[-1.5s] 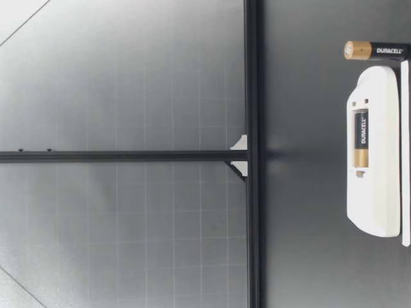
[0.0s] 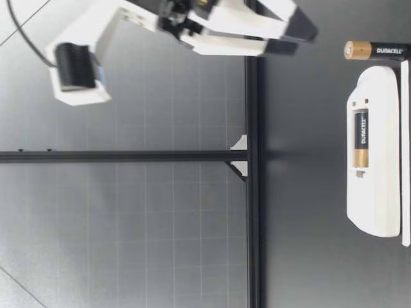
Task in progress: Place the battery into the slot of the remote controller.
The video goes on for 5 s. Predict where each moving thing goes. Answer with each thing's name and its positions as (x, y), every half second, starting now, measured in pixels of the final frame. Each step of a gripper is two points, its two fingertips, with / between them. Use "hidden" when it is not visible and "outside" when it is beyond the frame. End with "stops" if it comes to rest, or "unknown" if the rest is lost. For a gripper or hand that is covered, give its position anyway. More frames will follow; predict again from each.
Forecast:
black and copper Duracell battery: (377, 51) (377, 51) (377, 51) (372, 54) (346, 69) (291, 111) (321, 119) (335, 125) (347, 125) (356, 132) (360, 133)
robot's left gripper: outside outside outside outside outside (245, 247)/(245, 247) (312, 221)/(312, 221) (331, 223)/(331, 223) stops
robot's right gripper: (290, 24)/(268, 42) (329, 39)/(301, 54) (353, 37)/(321, 52) (346, 37)/(332, 44) (316, 51)/(306, 57) (258, 85)/(252, 88) (295, 94)/(287, 96) (305, 99)/(297, 100) (322, 99)/(313, 100) (339, 104)/(329, 105) (346, 109)/(319, 112)

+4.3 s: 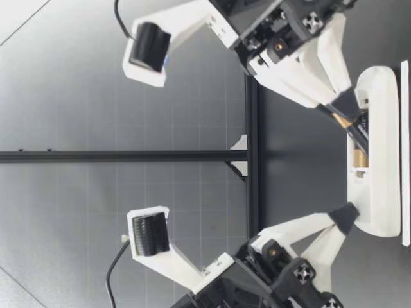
black and copper Duracell battery: (353, 130) (360, 134) (361, 133) (362, 132) (363, 134) (365, 136) stops
robot's left gripper: (331, 223)/(331, 223) (331, 223)/(331, 223) (331, 223)/(331, 223) (330, 223)/(330, 223) (330, 223)/(330, 223) (331, 224)/(331, 224) (317, 210)/(317, 210) (317, 145)/(317, 145) (338, 139)/(338, 139) (228, 179)/(228, 179) (205, 197)/(205, 197)
robot's right gripper: (333, 104)/(323, 105) (345, 104)/(330, 106) (271, 117)/(269, 107) (276, 82)/(283, 76) (314, 91)/(317, 88) (332, 100)/(334, 97) (319, 97)/(322, 94) (291, 64)/(293, 62) (281, 67)/(284, 64) (215, 92)/(216, 92) (205, 104)/(204, 105)

